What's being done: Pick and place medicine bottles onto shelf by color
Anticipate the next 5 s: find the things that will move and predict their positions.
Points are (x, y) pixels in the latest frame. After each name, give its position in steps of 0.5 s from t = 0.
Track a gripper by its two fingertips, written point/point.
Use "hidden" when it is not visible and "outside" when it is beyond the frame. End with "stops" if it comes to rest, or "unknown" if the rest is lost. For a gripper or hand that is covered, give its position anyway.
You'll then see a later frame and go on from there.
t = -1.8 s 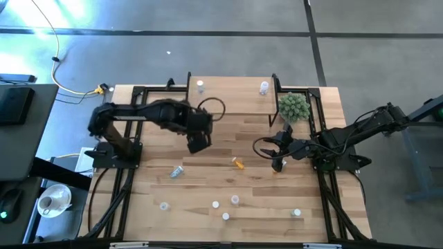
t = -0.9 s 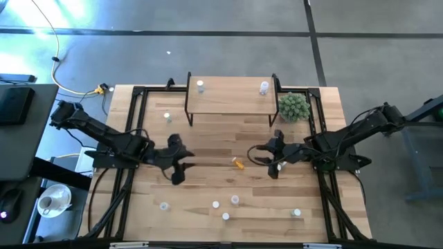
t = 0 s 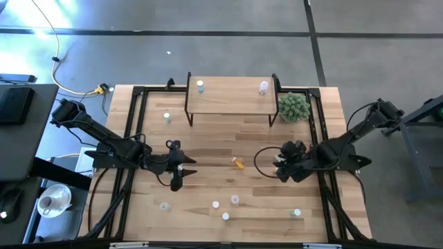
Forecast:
orange bottle with white cap: (276, 169) (276, 169) (276, 169) (276, 170) (275, 170) (269, 169) (250, 158) (242, 124) (244, 82) (243, 83) hidden
robot's right gripper: (274, 163)/(278, 157) (274, 167)/(279, 161) (274, 169)/(279, 164) (275, 171)/(280, 165) (276, 169)/(279, 166) (268, 175)/(270, 172) (250, 165)/(252, 161) (235, 126)/(238, 122) (246, 77)/(250, 75) (246, 79)/(250, 77) (244, 87)/(248, 84)

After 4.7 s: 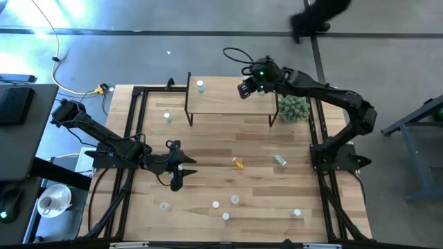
robot's left gripper: (196, 163)/(197, 171) (196, 162)/(197, 171) (196, 163)/(197, 171) (196, 163)/(197, 171) (196, 163)/(197, 171) (195, 163)/(196, 171) (195, 164)/(195, 172) (191, 174)/(191, 183) (182, 187)/(181, 195) (180, 187)/(178, 196) (186, 170)/(186, 179)
robot's right gripper: (244, 82)/(248, 80) (242, 91)/(245, 88) (241, 93)/(244, 90) (241, 94)/(245, 90) (242, 92)/(246, 87) (247, 94)/(252, 90) (246, 124)/(248, 118) (251, 153)/(252, 146) (255, 171)/(256, 163) (257, 171)/(259, 163) (255, 162)/(258, 155)

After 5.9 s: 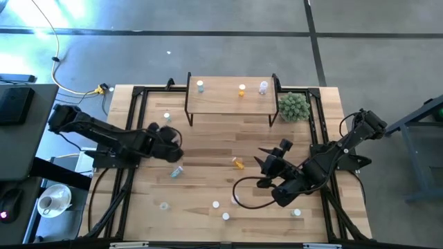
robot's left gripper: (172, 134)/(178, 139) (160, 122)/(168, 125) (161, 119)/(168, 122) (162, 116)/(169, 118) (161, 115)/(169, 116) (163, 116)/(170, 118) (164, 116)/(168, 117) (163, 115)/(167, 116) (162, 108)/(166, 109) (162, 104)/(166, 104) (167, 94)/(170, 95)

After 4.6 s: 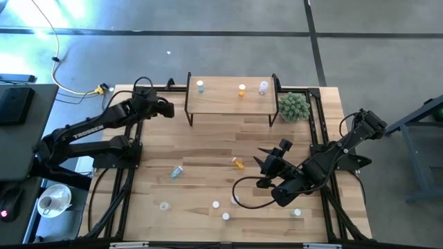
green bottle with white cap: hidden hidden (185, 87) (205, 83) hidden hidden hidden hidden hidden hidden (219, 91)
robot's left gripper: (164, 103)/(167, 104) (167, 92)/(171, 92) (183, 86)/(187, 87) (206, 82)/(210, 84) (215, 87)/(218, 89) (217, 91)/(220, 93) (217, 90)/(220, 92) (217, 90)/(220, 93) (217, 88)/(221, 93) (216, 86)/(222, 91) (213, 87)/(218, 92)

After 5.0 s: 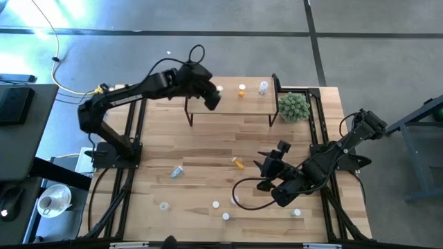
white medicine bottle: (235, 201) (235, 201) (235, 201) (235, 201) (235, 201) (235, 201) hidden hidden hidden (248, 155) (266, 106)
robot's left gripper: (213, 87)/(218, 92) (196, 111)/(200, 118) (192, 126)/(195, 133) (195, 145)/(196, 153) (196, 152)/(196, 160) stops
robot's right gripper: (254, 160)/(258, 153) (254, 164)/(257, 157) (256, 173)/(258, 165) (253, 187)/(252, 175) (246, 193)/(244, 182) (238, 204)/(236, 193) (235, 205)/(233, 194) (234, 204)/(233, 196) (236, 195)/(235, 189) (244, 159)/(246, 152) (268, 102)/(274, 96)

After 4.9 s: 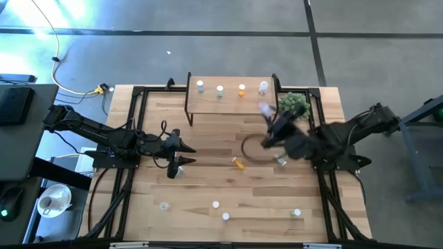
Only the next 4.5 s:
white medicine bottle: (266, 110) (269, 89) hidden hidden hidden hidden hidden hidden hidden (264, 99)
robot's right gripper: (264, 111)/(269, 105) (267, 89)/(273, 85) (265, 95)/(270, 92) (261, 99)/(266, 96) (261, 99)/(266, 96) (261, 100)/(265, 96) (261, 99)/(267, 94) (261, 97)/(267, 93) (259, 99)/(264, 94) (262, 116)/(267, 109)

